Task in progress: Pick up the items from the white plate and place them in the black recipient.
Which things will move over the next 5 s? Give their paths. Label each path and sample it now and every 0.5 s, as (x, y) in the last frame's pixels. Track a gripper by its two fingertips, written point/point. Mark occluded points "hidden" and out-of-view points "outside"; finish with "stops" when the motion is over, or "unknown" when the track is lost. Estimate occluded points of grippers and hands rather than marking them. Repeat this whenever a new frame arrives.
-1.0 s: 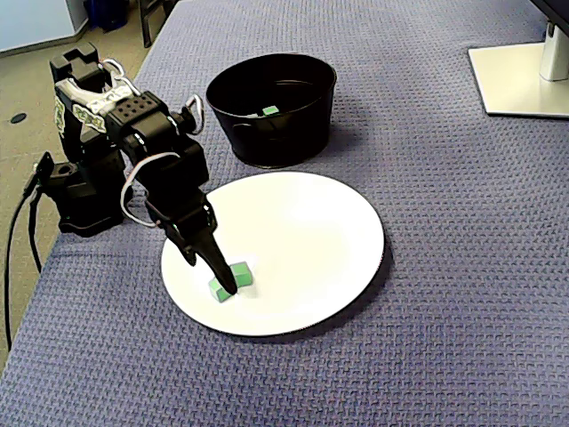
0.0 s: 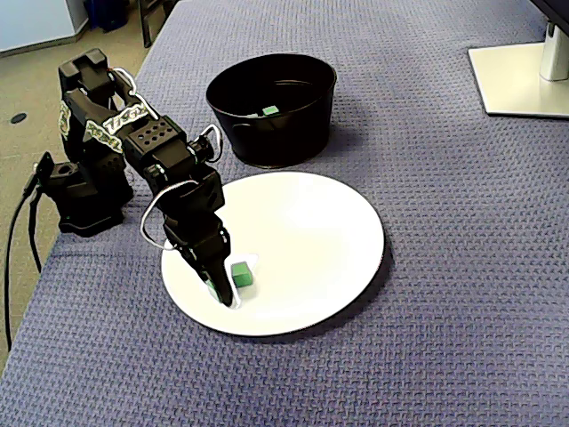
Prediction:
green cube: (219, 288) (212, 247) hidden hidden (270, 102) (268, 111) stops
green cube: (242, 274) (242, 274) (242, 274) (242, 274) (242, 274) (242, 274) (242, 274) (242, 274) (242, 274) (242, 274) (230, 275)
green cube: (271, 113) (271, 113) (271, 113) (271, 113) (274, 112) (284, 110) stops
gripper: (209, 285)/(217, 299) (205, 280)/(206, 282) (255, 62)/(257, 59) (270, 47)/(271, 45) (266, 89)/(280, 72) (226, 50)/(256, 11) (181, 234)/(226, 224) (197, 295)/(241, 288) (206, 292)/(242, 290) (215, 289)/(247, 286) (218, 290)/(221, 290)

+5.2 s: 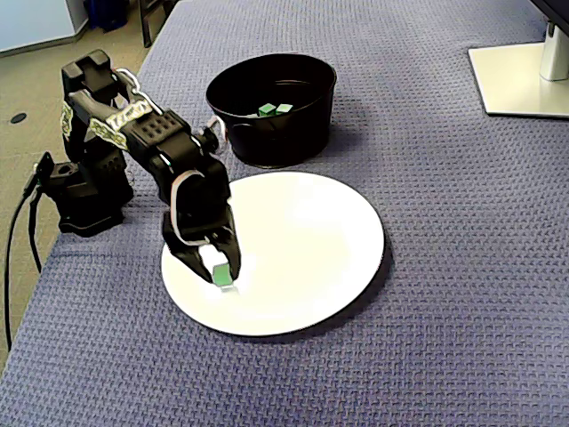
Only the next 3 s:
green cube: (222, 275) (247, 82) (268, 66) hidden hidden hidden hidden
gripper: (214, 285)/(217, 285) (243, 30)/(244, 27) (270, 82)/(271, 80) (261, 74)/(278, 45) (201, 88)/(206, 77) (191, 197)/(191, 197) (176, 204)/(176, 204)

